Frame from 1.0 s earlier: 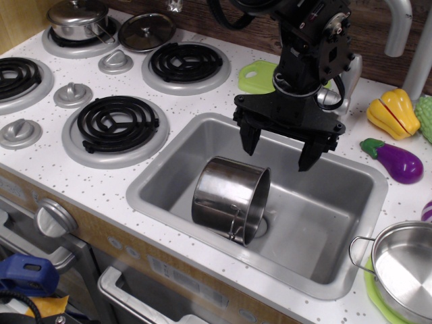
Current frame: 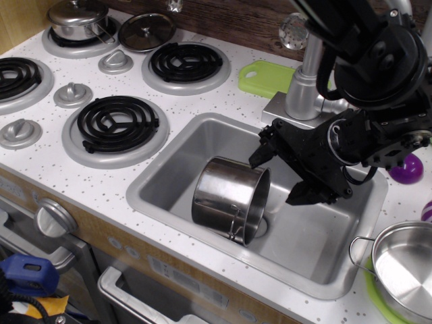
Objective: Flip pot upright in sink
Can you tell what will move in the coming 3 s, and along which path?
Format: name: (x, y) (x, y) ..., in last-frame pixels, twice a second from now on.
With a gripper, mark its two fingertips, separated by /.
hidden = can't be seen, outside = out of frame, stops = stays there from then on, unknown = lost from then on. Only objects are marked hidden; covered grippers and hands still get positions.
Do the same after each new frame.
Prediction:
tall steel pot: (231, 200) (231, 200) (229, 200) (243, 201) (246, 201) (243, 202) (227, 200)
black gripper: (251, 167)/(287, 202) (233, 167)/(267, 203) (209, 171)/(244, 205) (210, 173)/(229, 188) (208, 174)/(226, 187) (205, 175)/(227, 190) (197, 171)/(232, 196)

